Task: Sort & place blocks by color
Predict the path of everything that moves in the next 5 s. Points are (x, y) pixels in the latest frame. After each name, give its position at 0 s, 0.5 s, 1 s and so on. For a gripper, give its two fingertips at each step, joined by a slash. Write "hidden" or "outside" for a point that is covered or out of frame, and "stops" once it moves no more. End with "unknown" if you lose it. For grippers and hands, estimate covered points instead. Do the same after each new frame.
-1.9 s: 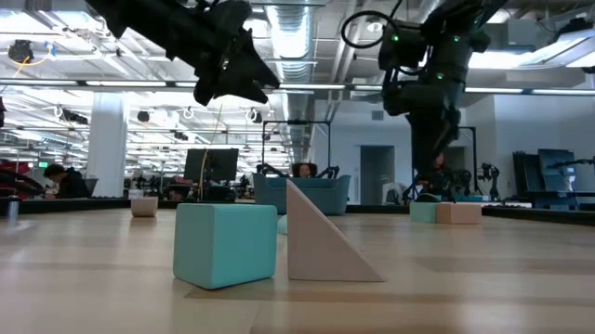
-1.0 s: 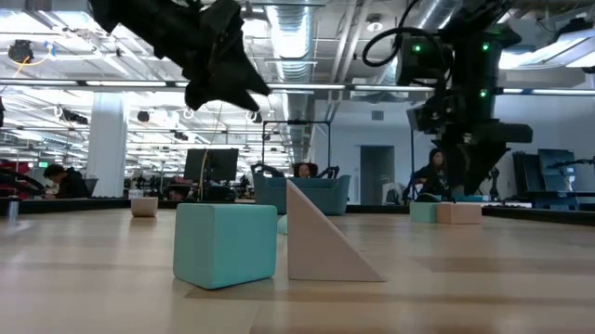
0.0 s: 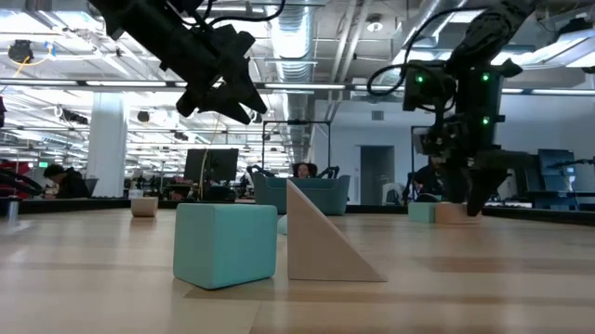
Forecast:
pink rectangular block: (457, 213) (418, 167) (373, 119) (322, 78) (313, 82) (306, 92) hidden hidden hidden hidden hidden
robot's left gripper: (250, 121)/(265, 112) (260, 113)/(272, 103) (292, 93)/(300, 66) (314, 97)/(323, 58) (315, 87)/(319, 74) (291, 99)/(296, 90) (203, 94)/(211, 89) outside outside outside outside
robot's right gripper: (472, 215)/(457, 207) (465, 221)/(462, 218) (369, 121)/(376, 123) (321, 90)/(327, 88) (319, 90)/(325, 87) (333, 73)/(343, 73) (336, 37)/(345, 47) (326, 63)/(331, 82) (320, 65)/(326, 86) (272, 96)/(281, 118) (179, 133)/(190, 139)

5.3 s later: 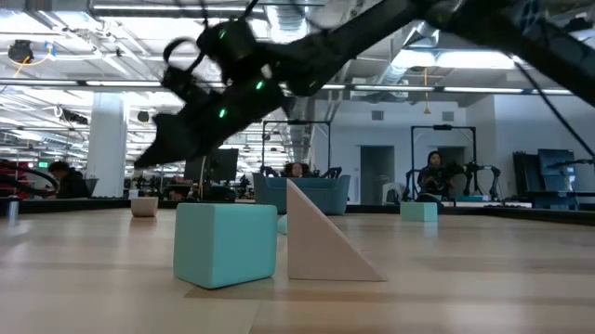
pink rounded block: (144, 207) (147, 188) (150, 169) (153, 150) (216, 70) (256, 17) (260, 9) (258, 5) (180, 66) hidden hidden
robot's left gripper: outside (20, 47)/outside (55, 62)/(29, 43) (93, 70)/(77, 60) (188, 30)/(191, 18) (255, 6)/outside (266, 17)/(276, 5) outside (185, 68)/(186, 66) outside outside
robot's right gripper: (143, 163)/(158, 160) (148, 206)/(161, 199) (144, 205)/(151, 200) (162, 150)/(165, 151) (234, 70)/(234, 75) (277, 9)/(276, 14) outside outside (286, 33)/(284, 49) (310, 49)/(310, 63) (338, 25)/(337, 40)

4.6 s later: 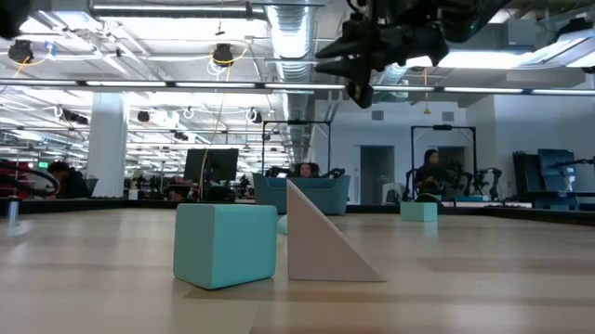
pink triangular block: (324, 243) (324, 243) (324, 243) (324, 243) (324, 243) (324, 243) (317, 241) (297, 234) (285, 229) (280, 166) (313, 87)
robot's left gripper: outside outside outside/(20, 37) outside outside (193, 8)/outside outside outside (121, 63)/(108, 42) (156, 90)/(151, 80) (256, 45)/(265, 15)
robot's right gripper: (316, 55)/(316, 68) (353, 1)/(350, 17) (393, 26)/(392, 38) (395, 11)/(395, 24) (384, 14)/(383, 29) (368, 29)/(368, 79) (329, 125)/(327, 164) (280, 226)/(299, 225) (280, 232)/(303, 230) (279, 214)/(289, 213) (308, 89)/(313, 90)

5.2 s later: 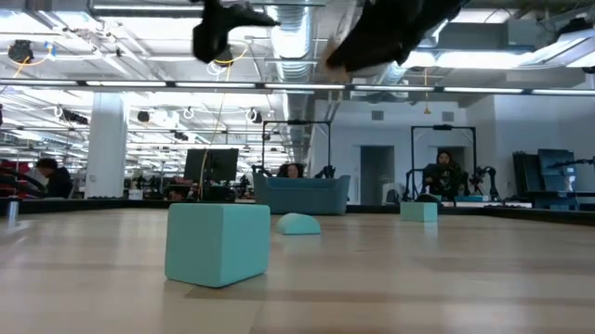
pink triangular block: (337, 61) (342, 10) (339, 22) (337, 18) (334, 14) (332, 10) (332, 8) (332, 6) (331, 6) (273, 20) (216, 33)
robot's left gripper: (281, 22)/outside (332, 21)/outside (334, 61)/(346, 4) (335, 58)/(345, 3) (332, 64)/(345, 10) (340, 42)/outside (342, 28)/outside (343, 27)/outside (342, 28)/outside (321, 66)/(331, 15) (183, 64)/(199, 17)
robot's right gripper: (327, 69)/(331, 73) (340, 6)/(337, 13) (333, 27)/(331, 30) (330, 37)/(329, 37) (330, 36)/(329, 36) (328, 11)/(325, 14) (328, 11)/(325, 14) (327, 11)/(325, 17) outside/(340, 6) (381, 54)/(378, 76) (361, 104)/(362, 129)

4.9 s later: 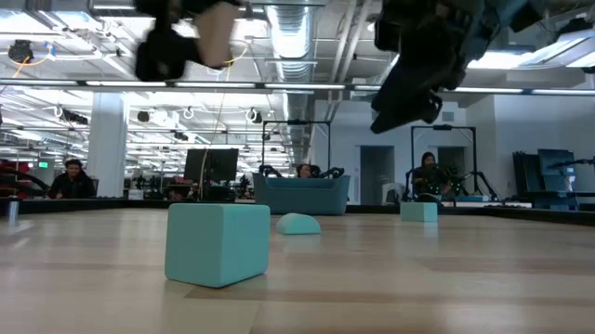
robot's left gripper: (223, 65)/(238, 15) outside outside outside outside outside (135, 97)/(157, 72) (219, 119)/(225, 105) (250, 122)/(240, 106) (221, 162)/(210, 149) (254, 124)/(254, 104)
robot's right gripper: (371, 107)/(372, 129) (341, 79)/(343, 109) (341, 76)/(342, 107) (349, 65)/(350, 98) (367, 62)/(367, 93) (372, 78)/(376, 107) (398, 129)/(400, 142) (413, 155)/(422, 156) (411, 187)/(417, 184) (426, 203)/(425, 198) (410, 191)/(412, 190)

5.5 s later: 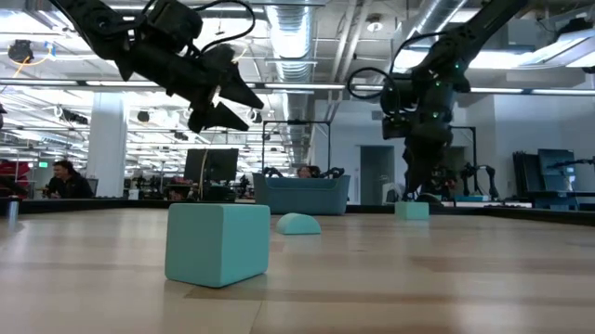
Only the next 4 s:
small teal block: (412, 211) (412, 211) (410, 211) (340, 116) (294, 82) (273, 68) (270, 71) (296, 76) (400, 43)
robot's left gripper: (249, 127)/(263, 108) (248, 122)/(267, 103) (246, 128)/(267, 100) (268, 96)/(276, 53) (275, 79)/(279, 30) (269, 96)/(279, 59) (271, 85)/(274, 74) (284, 89)/(288, 79) (444, 37)/(458, 18)
robot's right gripper: (411, 189)/(409, 191) (416, 206)/(412, 207) (404, 220)/(404, 220) (321, 118)/(323, 125) (275, 71)/(279, 72) (256, 67)/(262, 66) (268, 68)/(282, 72) (373, 35)/(385, 42) (478, 33)/(478, 50)

